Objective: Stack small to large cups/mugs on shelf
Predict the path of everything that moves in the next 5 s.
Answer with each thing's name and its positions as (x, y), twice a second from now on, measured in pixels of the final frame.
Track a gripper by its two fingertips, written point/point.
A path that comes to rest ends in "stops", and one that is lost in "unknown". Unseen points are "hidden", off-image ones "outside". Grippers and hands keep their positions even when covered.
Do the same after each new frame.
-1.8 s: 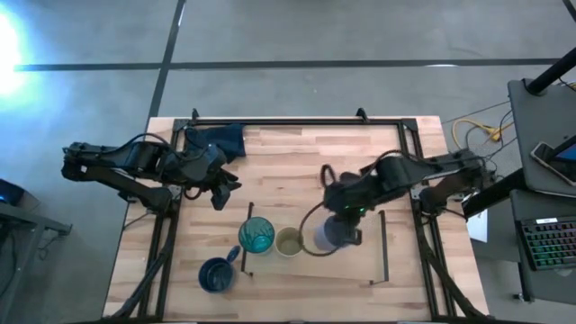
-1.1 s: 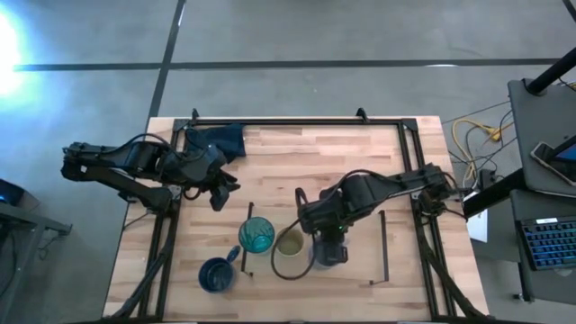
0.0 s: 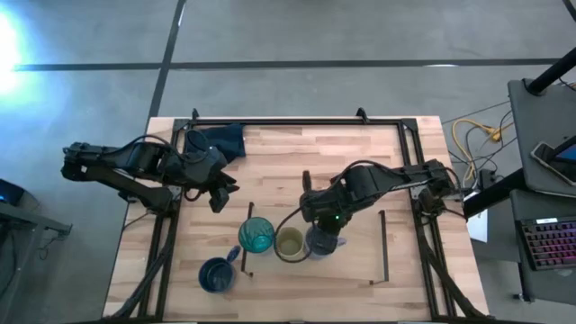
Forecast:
lavender mug: (321, 243) (326, 240) (341, 234) (337, 239) (332, 243) (328, 246) (326, 247) stops
robot's left gripper: (237, 182)/(240, 187) (237, 182)/(239, 187) (239, 181)/(241, 185) (220, 171)/(222, 174) (213, 167)/(215, 170) (213, 165)/(215, 168) (214, 165)/(215, 168) (217, 166)/(219, 169) stops
robot's right gripper: (324, 229)/(325, 228) (333, 228)/(333, 228) (352, 225)/(353, 224) (344, 238)/(345, 237) (345, 238)/(346, 238) (336, 242)/(339, 242) (332, 237)/(340, 236) (340, 235)/(343, 234) (353, 251)/(353, 251) (347, 260)/(347, 260) (335, 258)/(335, 258)

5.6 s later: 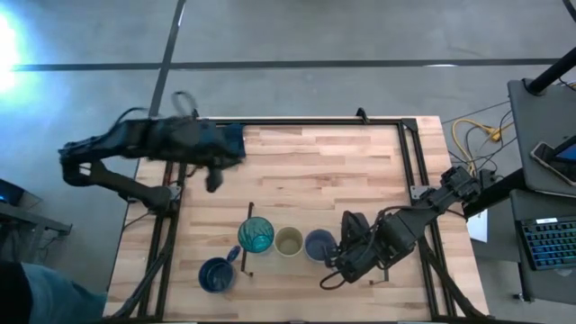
robot's left gripper: (241, 158)/(242, 161) (288, 179)/(288, 181) (310, 195)/(309, 198) (314, 211)/(313, 213) (314, 224)/(313, 226) (315, 226)/(314, 228) (319, 229)/(318, 231) (324, 226)/(323, 228) (326, 225)/(325, 227) (330, 219)/(329, 222) (317, 215)/(316, 217)
robot's right gripper: (343, 253)/(343, 253) (351, 255)/(351, 255) (349, 256)/(349, 256) (343, 257)/(343, 257) (340, 257)/(340, 257) (335, 264)/(335, 264) (330, 261)/(330, 261) (328, 258)/(328, 258) (328, 258)/(328, 258) (337, 262)/(337, 262) (341, 266)/(341, 266)

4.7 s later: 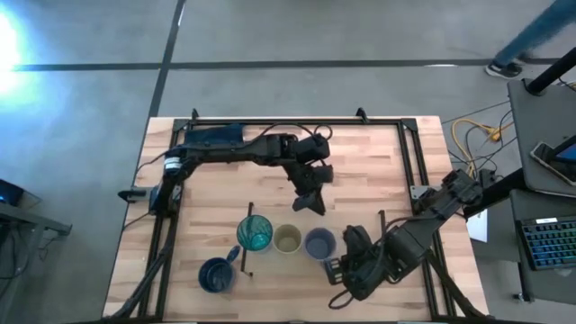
robot's left gripper: (325, 213)/(324, 215) (316, 216)/(315, 218) (314, 217)/(314, 220) (320, 219)/(319, 221) (316, 201)/(316, 203) (311, 206)/(311, 208) (309, 211)/(308, 213) (311, 221)/(310, 223) (311, 226)/(310, 229) (314, 226)/(313, 228) (316, 224)/(315, 226)
robot's right gripper: (342, 268)/(342, 268) (338, 261)/(338, 261) (333, 255)/(333, 255) (328, 259)/(328, 259) (330, 263)/(330, 263) (335, 269)/(335, 269) (336, 275)/(336, 275) (332, 266)/(332, 266) (329, 263)/(329, 263) (322, 264)/(322, 264) (324, 261)/(324, 261)

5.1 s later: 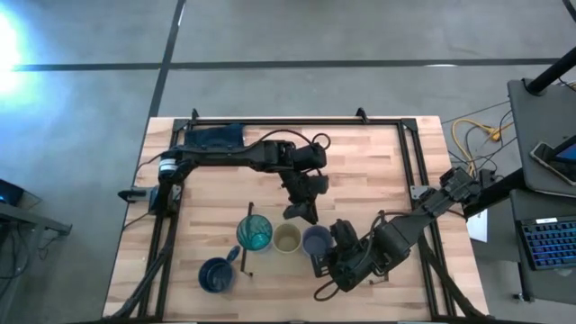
dark blue mug: (218, 274) (218, 274) (218, 274) (218, 274) (218, 274) (218, 274) (218, 274) (217, 274) (213, 259) (221, 216) (244, 174)
robot's left gripper: (317, 222)/(316, 224) (316, 208)/(315, 211) (274, 171)/(274, 175) (214, 186)/(215, 189) (207, 228)/(208, 231) (206, 248)/(206, 256) (210, 256)/(210, 266) (214, 256)/(215, 266) (210, 250)/(210, 250) (214, 204)/(214, 204) (232, 165)/(232, 165)
robot's right gripper: (323, 260)/(323, 260) (328, 260)/(328, 260) (356, 235)/(360, 234) (354, 220)/(363, 216) (352, 217)/(362, 213) (353, 219)/(363, 215) (354, 221)/(364, 217) (355, 223)/(365, 218) (355, 223)/(364, 218) (357, 216)/(364, 213) (356, 198)/(363, 196)

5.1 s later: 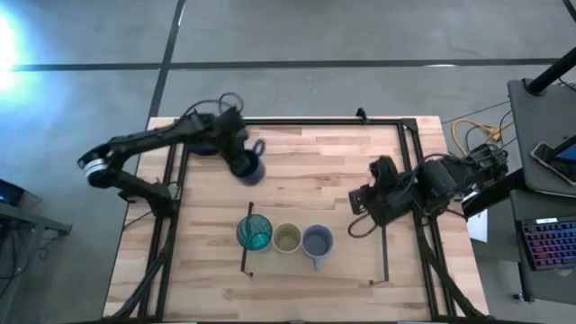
dark blue mug: (248, 166) (289, 156) (311, 170) (312, 177) (319, 177) (321, 180) stops
robot's left gripper: (242, 156)/(242, 157) (284, 145)/(284, 145) (307, 158)/(308, 159) (316, 161)/(316, 161) (319, 162)/(320, 167) (320, 164)/(322, 169) (309, 150)/(311, 155) (296, 129)/(298, 134) (281, 146)/(283, 151) (292, 175)/(293, 177) (298, 190)/(298, 191)
robot's right gripper: (356, 193)/(363, 190) (368, 162)/(374, 160) (370, 152)/(378, 150) (361, 146)/(368, 146) (362, 149)/(369, 149) (360, 154)/(367, 153) (344, 173)/(351, 172) (335, 182)/(341, 181) (339, 168)/(345, 165) (334, 152)/(334, 152) (334, 159)/(334, 159)

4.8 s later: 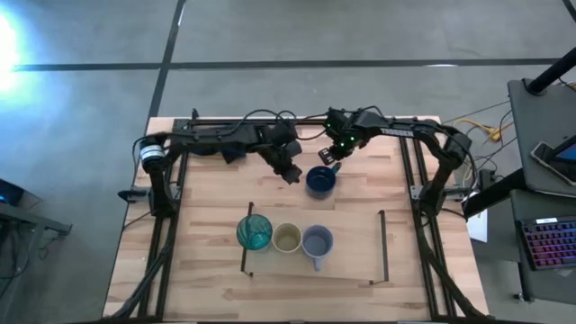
dark blue mug: (321, 182) (321, 183) (324, 181) (329, 176) (330, 175) stops
robot's left gripper: (299, 180)/(300, 181) (313, 196)/(313, 197) (312, 186)/(312, 187) (313, 172)/(314, 173) (307, 165)/(308, 165) (312, 180)/(313, 182) (312, 178)/(314, 180) (318, 172)/(318, 172) (318, 164)/(319, 164) (319, 161)/(319, 161) (316, 156)/(316, 156)
robot's right gripper: (333, 158)/(333, 158) (341, 164)/(341, 164) (344, 174)/(344, 174) (343, 185)/(343, 185) (347, 165)/(347, 165) (350, 157)/(357, 154) (350, 166)/(350, 166) (350, 180)/(350, 180) (340, 185)/(340, 185) (336, 183)/(336, 183) (348, 171)/(349, 170)

